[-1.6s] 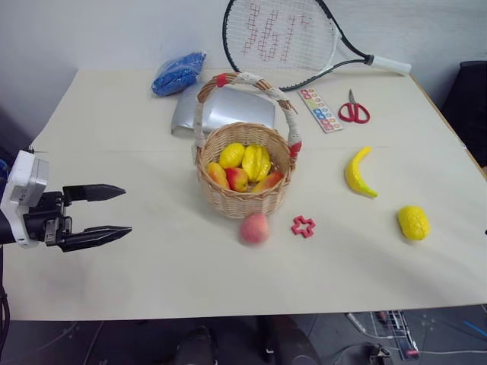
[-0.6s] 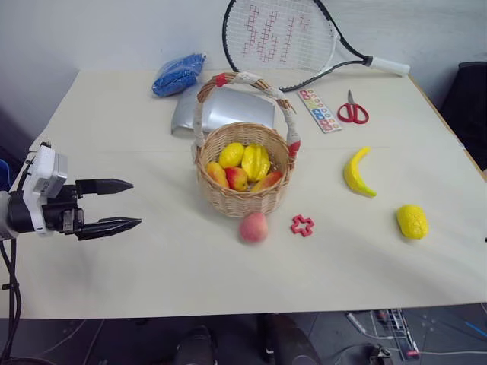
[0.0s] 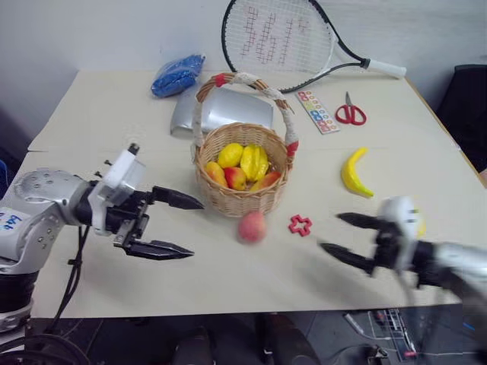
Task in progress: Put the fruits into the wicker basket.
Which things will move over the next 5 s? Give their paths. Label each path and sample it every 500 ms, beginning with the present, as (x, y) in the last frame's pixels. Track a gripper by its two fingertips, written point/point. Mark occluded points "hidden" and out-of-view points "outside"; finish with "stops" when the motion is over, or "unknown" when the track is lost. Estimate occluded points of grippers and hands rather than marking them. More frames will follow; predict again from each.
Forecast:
red cookie cutter: (302, 226) (302, 225) (296, 226) (273, 237) (271, 241) (284, 237) (342, 219) (400, 202) (455, 207) (448, 236) (448, 236)
left gripper: (204, 208)/(194, 254) (210, 205)/(202, 250) (215, 202)/(209, 247) (217, 201)/(211, 246) (215, 204)/(210, 248) (214, 204)/(209, 249) (221, 200)/(215, 245) (228, 196)/(222, 242) (229, 198)/(226, 243) (228, 202)/(231, 243) (234, 224)/(246, 256)
right gripper: (336, 215)/(319, 243) (324, 211)/(302, 232) (313, 209)/(287, 224) (309, 217)/(285, 233) (305, 217)/(284, 240) (284, 216)/(268, 239) (341, 203)/(325, 221) (397, 191)/(383, 203) (450, 200)/(438, 205) (439, 224)/(438, 230) (390, 195)/(391, 237)

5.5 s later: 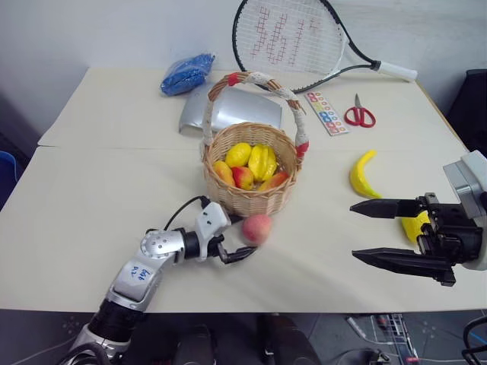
red cookie cutter: hidden hidden hidden (458, 245) (451, 238) hidden (448, 236) (448, 236) hidden (448, 236) (448, 236)
pink peach: (257, 229) (234, 228) (204, 226) (183, 205) (225, 181) (242, 177) (244, 184) stops
bumpy yellow papaya: (418, 227) (418, 227) (418, 227) hidden (418, 227) (416, 225) (414, 223) (413, 222) (382, 211) (266, 171) (258, 160)
left gripper: (245, 218)/(257, 248) (227, 223)/(239, 248) (199, 221)/(210, 243) (177, 199)/(190, 218) (219, 157)/(235, 183) (237, 140)/(246, 173) (247, 151)/(241, 198) (255, 163)/(252, 215) (241, 152)/(245, 200) (208, 142)/(218, 184) (211, 136)/(222, 180)
right gripper: (349, 209)/(352, 253) (347, 204)/(347, 247) (344, 194)/(343, 236) (341, 187)/(338, 227) (343, 174)/(331, 209) (392, 196)/(370, 220) (463, 238)/(431, 250) (431, 204)/(400, 211) (385, 196)/(362, 207) (263, 155)/(242, 178) (268, 146)/(246, 171)

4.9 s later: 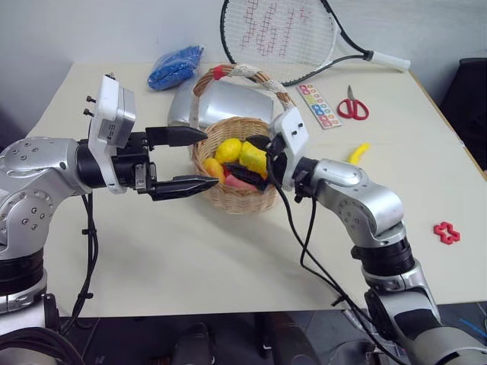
pink peach: (240, 183) (244, 183) (244, 183) (244, 183) (241, 183) (240, 183) (240, 183) (240, 183) (261, 173) (281, 163) (363, 171)
bumpy yellow papaya: (256, 159) (262, 163) (263, 163) (263, 163) (260, 163) (259, 163) (259, 163) (259, 163) (280, 154) (300, 144) (387, 159)
yellow banana: (358, 173) (358, 173) (358, 171) (352, 169) (317, 200) (269, 179) (245, 172) (225, 167) (243, 156) (261, 146) (348, 148)
wicker basket: (246, 154) (246, 154) (246, 154) (246, 154) (246, 154) (246, 154) (246, 154) (246, 154) (264, 142) (283, 129) (375, 143)
left gripper: (208, 136)/(219, 180) (225, 136)/(232, 181) (233, 136)/(240, 184) (231, 134)/(240, 182) (213, 134)/(224, 179) (208, 132)/(220, 176) (206, 130)/(219, 172) (208, 125)/(221, 170) (212, 122)/(224, 165) (215, 119)/(227, 161) (227, 124)/(237, 163)
right gripper: (246, 138)/(224, 165) (356, 178)/(332, 194) (364, 169)/(337, 181) (353, 170)/(337, 178) (326, 205)/(314, 221) (304, 177)/(287, 196) (318, 159)/(296, 178) (323, 135)/(297, 154) (331, 128)/(312, 140) (338, 120)/(327, 125) (432, 141)/(422, 148)

